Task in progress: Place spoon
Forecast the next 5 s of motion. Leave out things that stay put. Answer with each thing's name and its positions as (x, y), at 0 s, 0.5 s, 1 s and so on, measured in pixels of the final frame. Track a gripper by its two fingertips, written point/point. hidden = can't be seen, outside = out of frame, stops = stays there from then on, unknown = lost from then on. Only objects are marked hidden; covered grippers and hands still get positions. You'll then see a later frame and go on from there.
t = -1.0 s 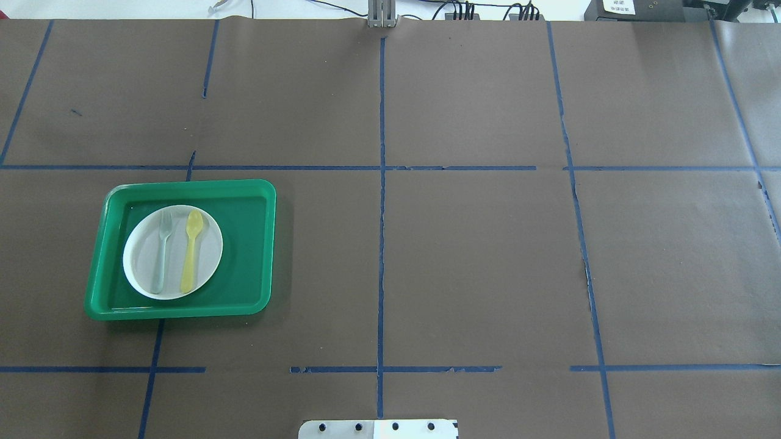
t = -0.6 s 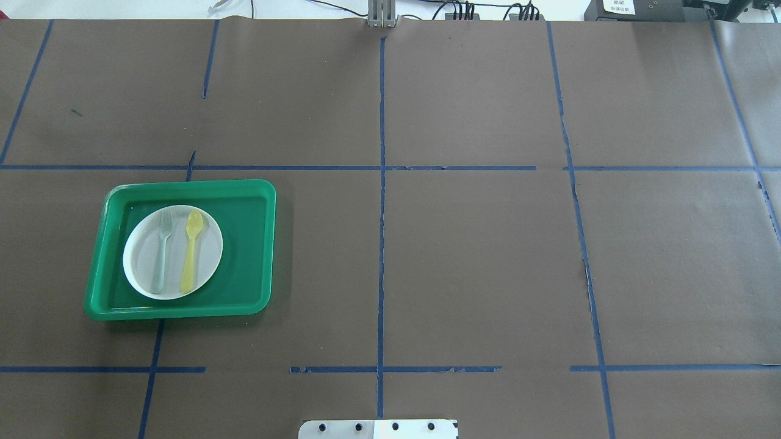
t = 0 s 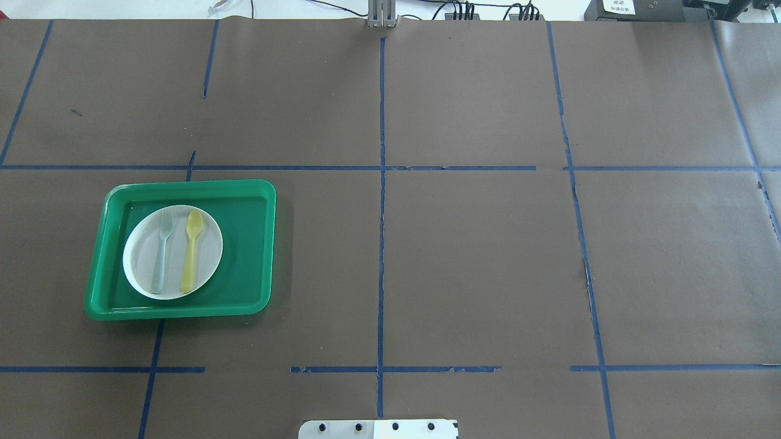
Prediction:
yellow plastic spoon: (192, 250) (192, 250) (192, 250) (192, 250) (192, 250) (192, 250) (192, 250) (192, 252) (191, 255) (203, 255) (225, 251)
robot's left gripper: outside outside (79, 189)/(125, 194) (156, 217)/(199, 218) (165, 229)/(207, 230) (176, 238)/(199, 238) (180, 245)/(202, 245) (181, 249)/(203, 249) (189, 256)/(197, 256) (186, 252)/(193, 252) (201, 237)/(209, 236)

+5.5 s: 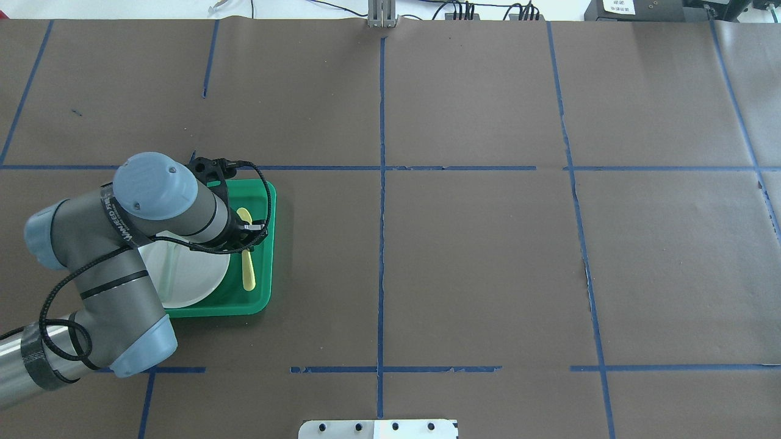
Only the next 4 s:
robot's left gripper: (244, 247)/(251, 246) (246, 250)/(253, 249) (236, 246)/(258, 241) (183, 199)/(231, 194) (44, 149)/(96, 157) outside outside outside outside

